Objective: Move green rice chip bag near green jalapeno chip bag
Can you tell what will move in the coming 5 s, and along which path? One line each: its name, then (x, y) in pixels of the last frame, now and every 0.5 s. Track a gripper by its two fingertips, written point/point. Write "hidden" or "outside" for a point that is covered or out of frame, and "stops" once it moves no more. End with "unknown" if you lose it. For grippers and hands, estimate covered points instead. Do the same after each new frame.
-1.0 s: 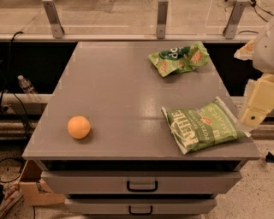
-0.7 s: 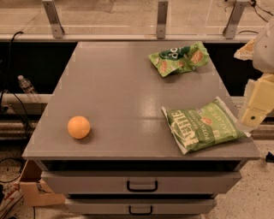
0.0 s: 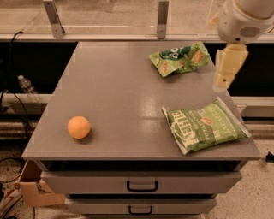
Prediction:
green rice chip bag: (180, 59) (180, 59) (180, 59) (180, 59) (180, 59) (180, 59) (182, 59) (182, 60) (181, 57) (188, 58) (196, 59)
robot gripper with yellow fingers: (219, 90)/(208, 24) (203, 83)/(191, 25) (187, 77)/(173, 27) (183, 78)/(170, 32) (182, 81)/(168, 40) (181, 78)/(170, 49) (180, 72)/(175, 54) (181, 65)/(177, 56) (182, 57)/(179, 49) (190, 57)/(187, 49) (197, 57)/(194, 49)

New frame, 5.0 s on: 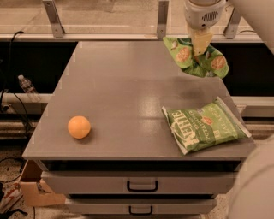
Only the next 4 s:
green rice chip bag: (196, 59) (207, 69) (213, 82) (207, 91) (203, 95) (199, 96) (196, 97) stops
robot gripper with yellow fingers: (197, 57)/(194, 49) (207, 67)/(204, 59) (213, 80)/(209, 70) (206, 89)/(203, 79) (200, 94)/(197, 84) (202, 98)/(193, 77) (204, 103)/(189, 70) (210, 105)/(191, 60) (224, 104)/(203, 45)

